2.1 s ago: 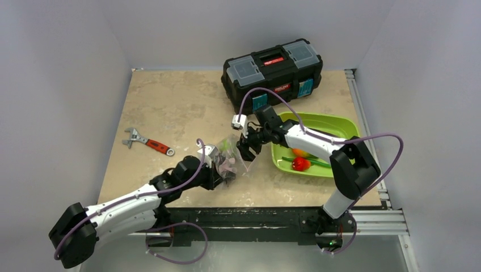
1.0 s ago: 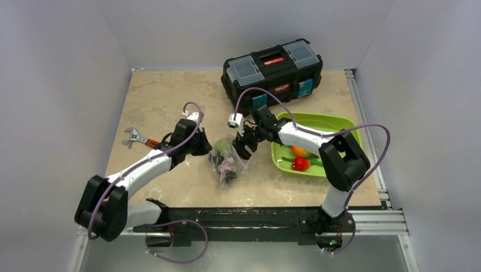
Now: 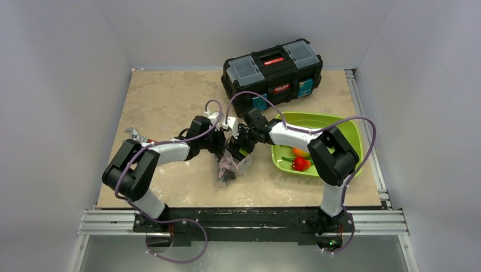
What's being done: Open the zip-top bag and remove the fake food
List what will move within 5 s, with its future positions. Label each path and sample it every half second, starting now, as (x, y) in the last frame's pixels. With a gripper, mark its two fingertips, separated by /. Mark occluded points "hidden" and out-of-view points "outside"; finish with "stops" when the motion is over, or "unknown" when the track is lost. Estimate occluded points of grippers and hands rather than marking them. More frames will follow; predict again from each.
clear zip-top bag: (234, 162) (234, 163) (236, 160) (239, 159) (241, 160) (240, 158) (240, 157) (245, 155) (248, 154) stops
green apple: (241, 150) (243, 150) (242, 151) (245, 151) (246, 152) (253, 148) (261, 144) (274, 145) (279, 146) (285, 148) (284, 150)
dark grape bunch: (226, 166) (225, 168) (225, 168) (225, 165) (226, 166) (224, 164) (222, 160) (227, 156) stops
robot's left gripper: (231, 149)/(232, 149) (218, 145)/(228, 146) (202, 156)/(218, 156) (205, 167)/(219, 167) (217, 171)/(224, 170) (217, 168)/(218, 167) (213, 165)/(214, 165) (220, 159)/(220, 159) stops
robot's right gripper: (234, 160)/(240, 144) (237, 161)/(240, 148) (241, 157)/(243, 144) (246, 156)/(248, 143) (245, 159)/(245, 147) (253, 155)/(251, 144) (259, 153)/(256, 141) (274, 156)/(269, 142) (285, 155)/(278, 141) (294, 158)/(286, 138) (292, 158)/(286, 139)

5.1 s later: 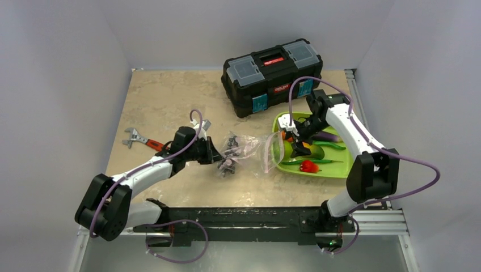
clear zip-top bag: (250, 154) (248, 156) (243, 159) (242, 160) (241, 160) (240, 161) (238, 163) (239, 163) (239, 162) (240, 157) (243, 154)
dark grape bunch: (229, 156) (229, 159) (230, 161) (231, 163) (231, 163) (231, 164) (230, 165) (232, 165) (234, 164) (236, 160) (238, 156)
robot's left gripper: (223, 158)/(223, 158) (221, 162)/(222, 162) (222, 165)/(223, 165) (224, 166)/(224, 166) (224, 168)/(224, 167) (225, 168)/(225, 168) (225, 168)/(226, 168) (226, 168)/(227, 168) (228, 168)/(228, 168) (219, 163)/(227, 162) (220, 154)/(227, 154)
robot's right gripper: (291, 157)/(285, 140) (275, 150)/(275, 146) (253, 159)/(253, 156) (243, 164)/(244, 158) (248, 144)/(251, 140) (243, 158)/(244, 156) (236, 168)/(239, 161) (233, 166)/(239, 156) (235, 164)/(236, 162) (240, 152)/(240, 151) (242, 155)/(242, 154)

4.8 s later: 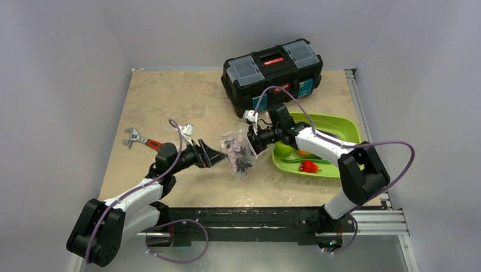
clear zip-top bag: (243, 153) (244, 154) (244, 148) (244, 143) (245, 142) (243, 141) (243, 143) (237, 142) (234, 146) (226, 145) (215, 140)
dark grape bunch: (238, 156) (239, 157) (243, 148) (247, 138) (252, 135) (251, 136) (250, 137) (256, 133) (265, 128) (282, 123) (298, 121)
robot's left gripper: (218, 154)/(227, 155) (224, 150)/(224, 150) (210, 149)/(210, 149) (204, 156)/(205, 156) (203, 157)/(203, 157) (204, 156)/(204, 156) (200, 156)/(201, 156) (193, 156)/(193, 156) (189, 157)/(189, 157) (186, 159)/(187, 159) (177, 157)/(177, 157)
robot's right gripper: (242, 154)/(242, 153) (243, 156)/(243, 155) (246, 149)/(246, 148) (254, 140)/(254, 139) (262, 131)/(263, 130) (254, 137)/(254, 136) (256, 134)/(257, 133) (263, 130)/(263, 129) (271, 127)/(271, 126) (291, 121)/(291, 120) (304, 119)/(305, 119)

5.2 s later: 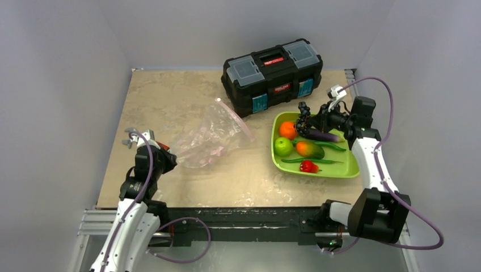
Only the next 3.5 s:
dark grape bunch: (304, 120) (312, 131) (317, 133) stops
robot's left gripper: (174, 157)/(174, 156) (162, 155)/(173, 149) (161, 145)/(182, 140) (182, 136)/(199, 142) (177, 142)/(196, 149) stops
robot's right gripper: (308, 120)/(309, 119) (313, 124)/(320, 121) (316, 120)/(331, 113) (312, 113)/(332, 103) (308, 119)/(326, 108) (314, 113)/(334, 107) stops

